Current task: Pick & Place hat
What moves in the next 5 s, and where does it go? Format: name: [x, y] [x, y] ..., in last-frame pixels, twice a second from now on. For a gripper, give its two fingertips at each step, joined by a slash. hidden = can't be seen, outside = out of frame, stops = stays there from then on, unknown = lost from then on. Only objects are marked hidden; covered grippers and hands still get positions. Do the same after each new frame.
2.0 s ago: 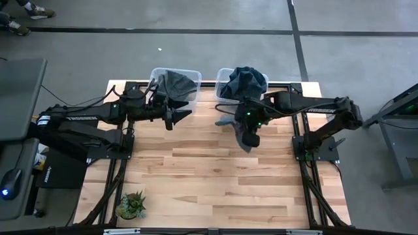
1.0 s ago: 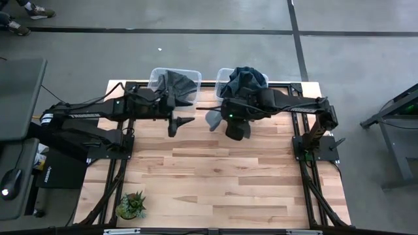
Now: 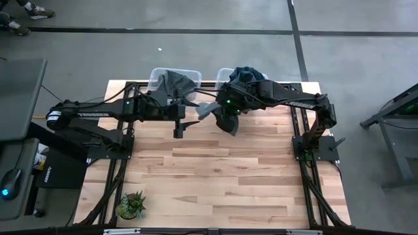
gray fabric hat: [219, 116] [217, 114] [218, 115] [219, 116] [216, 111] [204, 96] [190, 79] [180, 70] [179, 76] [179, 80] [178, 80]
robot's left gripper: [199, 106]/[200, 121] [204, 104]/[205, 118] [201, 100]/[203, 109] [203, 107]/[203, 108] [199, 105]/[200, 106] [188, 91]/[189, 91] [171, 76]/[171, 77] [166, 74]/[167, 74] [167, 82]/[168, 82] [164, 85]/[164, 85] [164, 85]/[167, 87]
robot's right gripper: [223, 109]/[223, 109] [219, 107]/[219, 107] [218, 107]/[218, 107] [218, 108]/[218, 108] [219, 104]/[221, 100] [230, 88]/[235, 81] [236, 91]/[240, 84] stops

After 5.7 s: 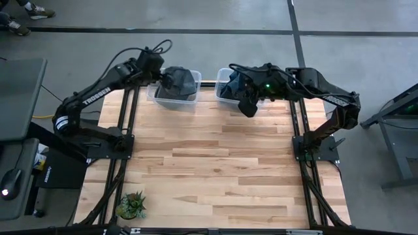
robot's left gripper: [159, 69]/[170, 75] [167, 72]/[170, 75] [176, 89]/[176, 89] [172, 98]/[172, 98] [168, 110]/[168, 110] [168, 127]/[168, 127] [156, 125]/[156, 125] [161, 130]/[161, 130] [165, 132]/[165, 132] stops
robot's right gripper: [239, 93]/[243, 86] [241, 92]/[246, 85] [242, 94]/[246, 87] [243, 101]/[246, 95] [241, 105]/[245, 99] [236, 114]/[239, 108] [246, 116]/[248, 111] [245, 124]/[247, 119] [244, 130]/[244, 124] [252, 133]/[252, 129] [264, 128]/[263, 124]

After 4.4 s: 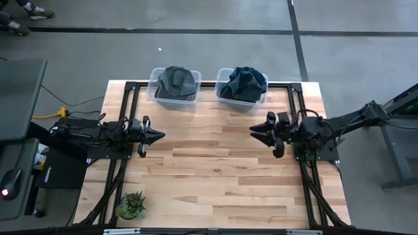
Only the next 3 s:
robot's right gripper: [250, 134]/[249, 129] [264, 128]/[262, 124] [273, 125]/[271, 120] [265, 136]/[264, 134] [263, 140]/[263, 138] stops

